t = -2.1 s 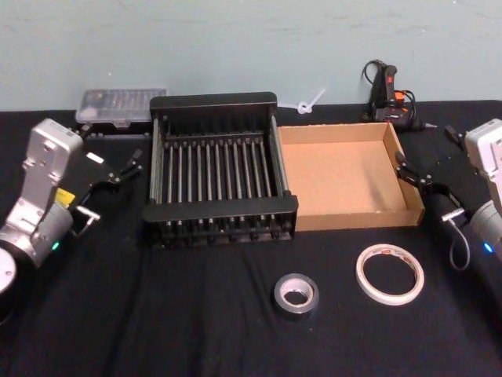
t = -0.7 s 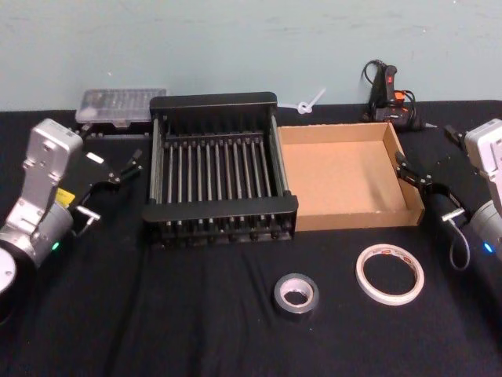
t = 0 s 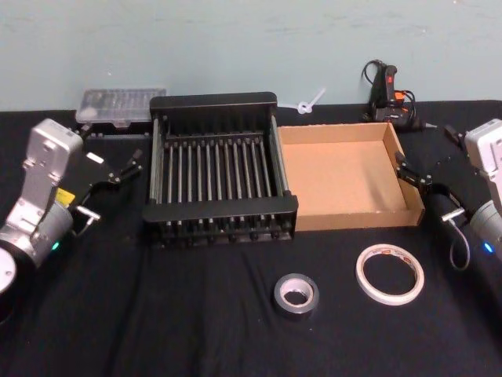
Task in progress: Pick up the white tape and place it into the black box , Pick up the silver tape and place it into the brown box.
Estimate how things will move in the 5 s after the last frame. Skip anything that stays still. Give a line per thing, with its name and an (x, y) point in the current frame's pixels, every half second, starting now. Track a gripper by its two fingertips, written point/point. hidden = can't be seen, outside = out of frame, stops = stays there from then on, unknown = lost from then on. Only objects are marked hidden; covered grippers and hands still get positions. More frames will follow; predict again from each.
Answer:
robot's right gripper: (398, 152)/(444, 129) (404, 154)/(450, 130) (406, 165)/(453, 141) (408, 202)/(453, 178) (395, 237)/(436, 211) (390, 250)/(429, 226) (386, 256)/(425, 233) (383, 261)/(421, 238) (378, 267)/(415, 243) (374, 270)/(410, 245) (372, 271)/(408, 246)

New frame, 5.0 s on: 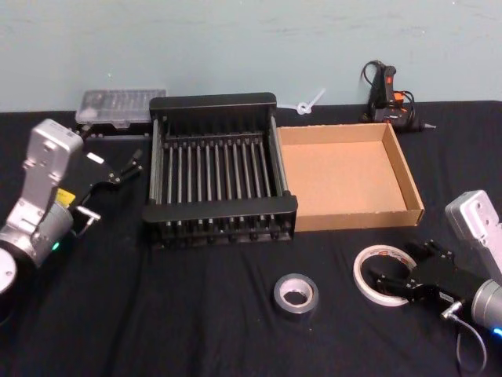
white tape roll: (387, 276) (387, 275) (388, 275) (388, 275) (388, 275) (388, 275) (388, 275) (388, 276) (381, 278) (376, 274) (373, 268)
robot's right gripper: (372, 271)/(408, 246) (372, 271)/(408, 246) (373, 270)/(409, 245) (376, 263)/(413, 239) (375, 265)/(411, 242) (374, 266)/(411, 243) (374, 266)/(411, 244) (380, 262)/(404, 247) (391, 257)/(397, 253) (392, 257)/(397, 254) (388, 249)/(392, 246)

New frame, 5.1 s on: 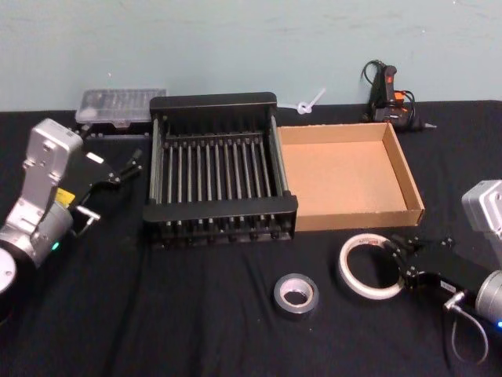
white tape roll: (373, 266) (358, 220) (333, 180) (304, 168) (276, 160) (250, 154) (245, 156) (238, 154) (233, 155) stops
robot's right gripper: (387, 243)/(391, 240) (375, 193)/(380, 190) (350, 157)/(355, 154) (320, 141)/(324, 138) (292, 131)/(296, 128) (262, 130)/(266, 127) (257, 130)/(261, 127) (251, 134)/(265, 121) (243, 141)/(273, 115) (244, 140)/(278, 111) (269, 142)/(304, 113)

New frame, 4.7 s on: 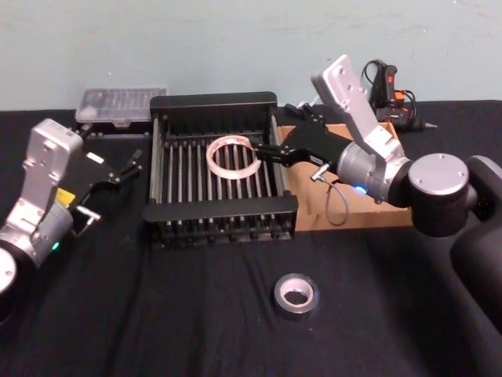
robot's right gripper: (251, 138)/(286, 110) (282, 153)/(317, 123) (305, 202)/(339, 173) (303, 250)/(334, 220) (298, 280)/(327, 246) (297, 293)/(324, 258) (293, 292)/(320, 259) (291, 291)/(319, 258) (291, 292)/(319, 259) (296, 285)/(313, 264) (304, 278)/(309, 271)

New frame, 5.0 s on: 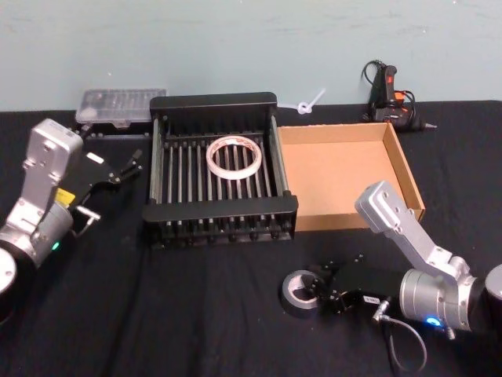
silver tape roll: (303, 294) (315, 258) (327, 222) (337, 191) (341, 179) (344, 168) (346, 164) (345, 172) (345, 180) stops
robot's right gripper: (304, 278)/(309, 271) (304, 277)/(309, 271) (321, 235)/(327, 230) (345, 171)/(351, 167) (352, 149)/(359, 146) (354, 148)/(360, 145) (350, 149)/(361, 145) (341, 153)/(369, 141) (336, 155)/(374, 139) (341, 139)/(383, 120) (346, 157)/(391, 139)

